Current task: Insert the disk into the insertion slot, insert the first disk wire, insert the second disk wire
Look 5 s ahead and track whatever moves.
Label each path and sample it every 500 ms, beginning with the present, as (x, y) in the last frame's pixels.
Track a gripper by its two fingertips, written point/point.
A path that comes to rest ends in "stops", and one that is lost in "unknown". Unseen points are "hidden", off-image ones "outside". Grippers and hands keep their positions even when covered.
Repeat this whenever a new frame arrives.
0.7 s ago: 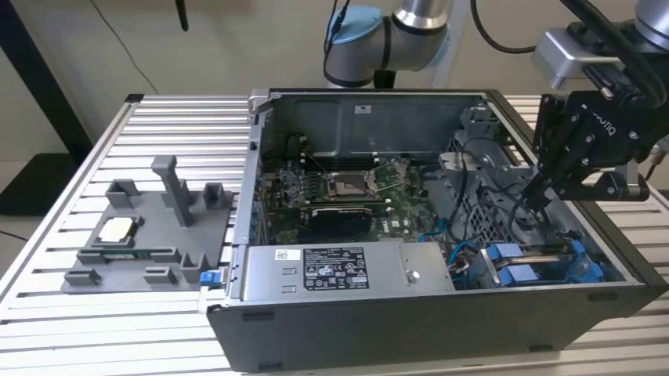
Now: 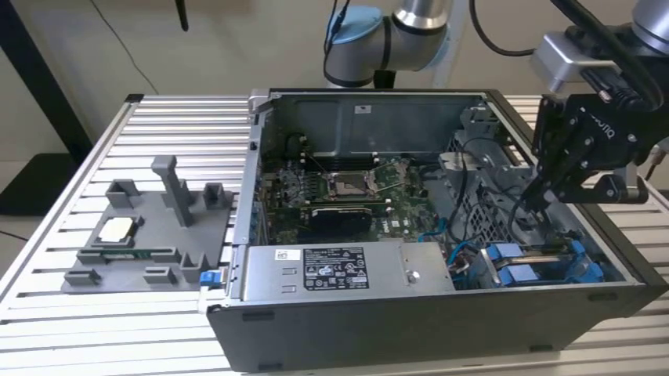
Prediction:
gripper: (532, 200)/(535, 205) (533, 206)/(536, 211) (534, 214)/(537, 219) (532, 218)/(535, 223) (529, 223)/(532, 228) (530, 226)/(532, 231) (532, 230)/(535, 234) (535, 231)/(538, 236) (537, 232)/(540, 237) stops

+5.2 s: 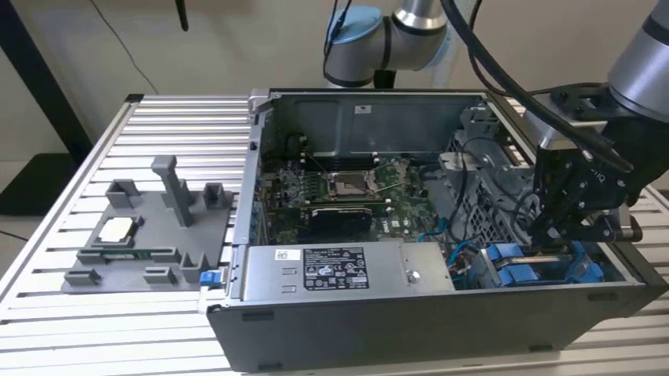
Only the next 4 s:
gripper: (539, 236)/(542, 241) (540, 237)/(543, 242) (540, 238)/(543, 242) (539, 240)/(542, 245) (538, 236)/(544, 246) (542, 229)/(549, 240) (544, 227)/(551, 238) (546, 224)/(553, 235) (548, 221)/(555, 232)

